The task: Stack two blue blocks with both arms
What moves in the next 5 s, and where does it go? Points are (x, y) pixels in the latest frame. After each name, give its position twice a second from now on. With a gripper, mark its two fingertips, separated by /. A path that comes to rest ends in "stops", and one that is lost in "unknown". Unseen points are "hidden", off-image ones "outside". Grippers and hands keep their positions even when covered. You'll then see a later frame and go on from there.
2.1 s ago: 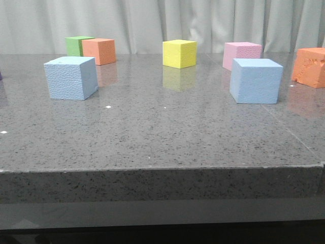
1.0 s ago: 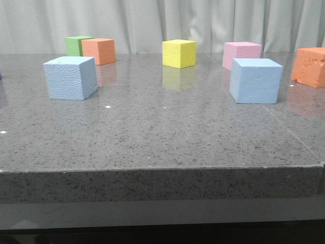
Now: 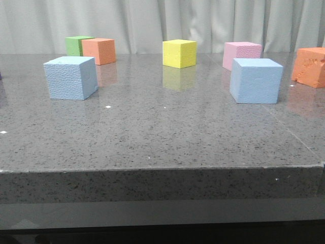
light blue foam block: (256, 81) (256, 81) (256, 81) (256, 81) (256, 81) (256, 81) (256, 81) (256, 81) (253, 78) (243, 65) (232, 54)
robot's right gripper: outside outside outside outside outside outside (262, 24)/(311, 25) (242, 39)/(286, 43) (236, 66)/(276, 69) (241, 77)/(271, 79) (200, 49)/(230, 52)

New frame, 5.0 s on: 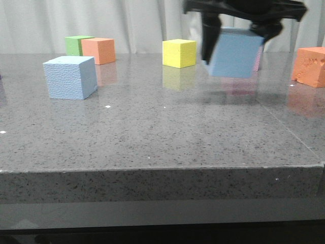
light blue foam block: (234, 53) (210, 64) (186, 75) (172, 81) stops
robot's left gripper: outside outside outside outside outside outside outside outside outside outside/(13, 1) (42, 39)/(74, 41)
robot's right gripper: (206, 50)/(236, 53) (150, 70)/(179, 71) (149, 70)/(185, 73) (166, 24)/(206, 23) outside outside outside stops

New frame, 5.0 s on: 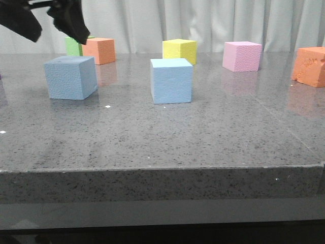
light blue foam block: (71, 78) (71, 78) (78, 63) (119, 36) (173, 25) (173, 36) (172, 44) stops
robot's left gripper: (40, 38)/(72, 40) (58, 78)/(89, 79) (61, 82)/(85, 83) (136, 25)/(146, 33) (173, 30)/(176, 44) (173, 39)/(177, 56) outside/(174, 12) outside outside outside outside

